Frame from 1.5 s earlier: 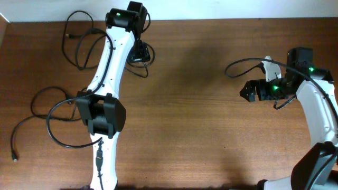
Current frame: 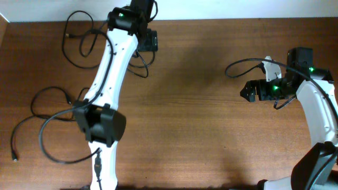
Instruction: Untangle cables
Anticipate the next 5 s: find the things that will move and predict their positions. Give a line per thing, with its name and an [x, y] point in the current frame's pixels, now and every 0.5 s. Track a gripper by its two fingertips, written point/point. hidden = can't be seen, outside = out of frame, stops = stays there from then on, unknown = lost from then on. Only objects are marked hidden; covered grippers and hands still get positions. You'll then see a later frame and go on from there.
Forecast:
robot's left gripper: [124, 44]/[151, 44] [127, 42]/[155, 42] [113, 70]/[143, 74] [93, 99]/[124, 101] [90, 110]/[118, 108] [90, 117]/[118, 114] stops
robot's right gripper: [241, 94]/[263, 92] [242, 94]/[263, 92] [242, 93]/[263, 92] [242, 93]/[263, 92] [242, 93]/[263, 92] [242, 93]/[263, 92] [242, 93]/[263, 92] [242, 93]/[263, 92] [248, 78]/[274, 72] [253, 83]/[285, 73] [250, 105]/[284, 98]

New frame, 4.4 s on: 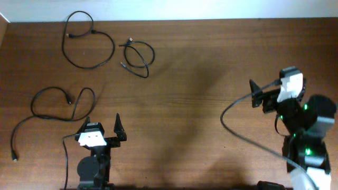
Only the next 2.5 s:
robot's right gripper: [251, 81]/[282, 72] [251, 101]/[285, 93] [248, 113]/[278, 109] [241, 116]/[269, 112] stops

